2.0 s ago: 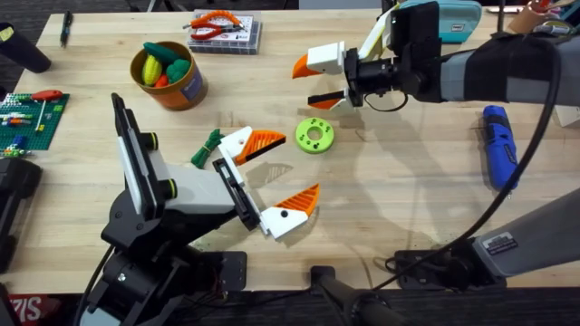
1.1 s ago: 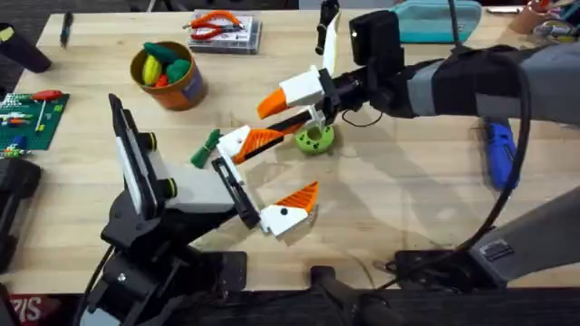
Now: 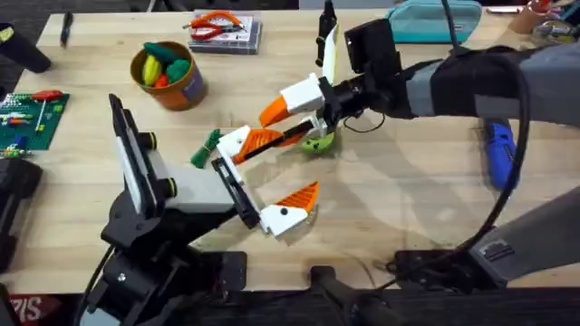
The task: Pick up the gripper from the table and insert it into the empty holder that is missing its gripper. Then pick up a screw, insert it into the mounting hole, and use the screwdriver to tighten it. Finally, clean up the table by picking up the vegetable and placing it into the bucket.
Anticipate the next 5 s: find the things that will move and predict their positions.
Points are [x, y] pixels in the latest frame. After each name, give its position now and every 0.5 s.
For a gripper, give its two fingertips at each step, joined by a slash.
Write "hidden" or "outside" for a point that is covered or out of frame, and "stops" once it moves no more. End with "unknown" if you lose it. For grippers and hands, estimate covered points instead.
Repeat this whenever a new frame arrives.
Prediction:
orange ribbed gripper finger: [256, 143] [256, 143] [256, 142] [255, 142] [255, 142] [254, 142] [253, 142] [253, 141] [251, 139] [247, 137] [244, 135]
robot's left gripper: [285, 139]/[316, 181] [285, 139]/[316, 181] [284, 139]/[316, 180] [283, 138]/[315, 178] [283, 138]/[315, 178] [283, 138]/[315, 178] [283, 137]/[315, 178] [283, 137]/[315, 178] [282, 136]/[314, 176] [275, 132]/[310, 168] [273, 131]/[309, 166]
robot's right gripper: [263, 122]/[271, 138] [289, 80]/[293, 100] [301, 126]/[313, 131] [270, 118]/[276, 123] [256, 123]/[265, 133] [260, 128]/[265, 136] [263, 132]/[264, 132] [263, 131]/[263, 131] [261, 131]/[261, 131] [252, 128]/[252, 128] [250, 126]/[250, 126]

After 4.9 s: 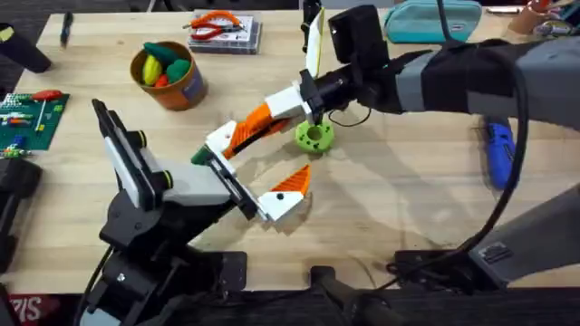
robot's right gripper: [250, 126]/[250, 126] [252, 123]/[252, 123] [245, 125]/[245, 125] [245, 124]/[245, 125] [245, 124]/[247, 125] [250, 117]/[255, 122] [249, 112]/[258, 126] [256, 126]/[261, 134] [259, 130]/[259, 130] [251, 128]/[251, 128] [245, 123]/[245, 123]

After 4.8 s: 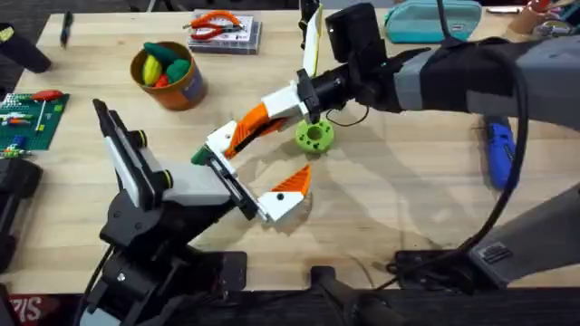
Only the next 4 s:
robot's right gripper: [248, 125]/[248, 125] [241, 123]/[241, 123] [238, 124]/[238, 124] [237, 124]/[239, 125] [236, 123]/[240, 126] [237, 119]/[245, 124] [235, 115]/[249, 123] [250, 83]/[268, 95] [295, 54]/[329, 52]

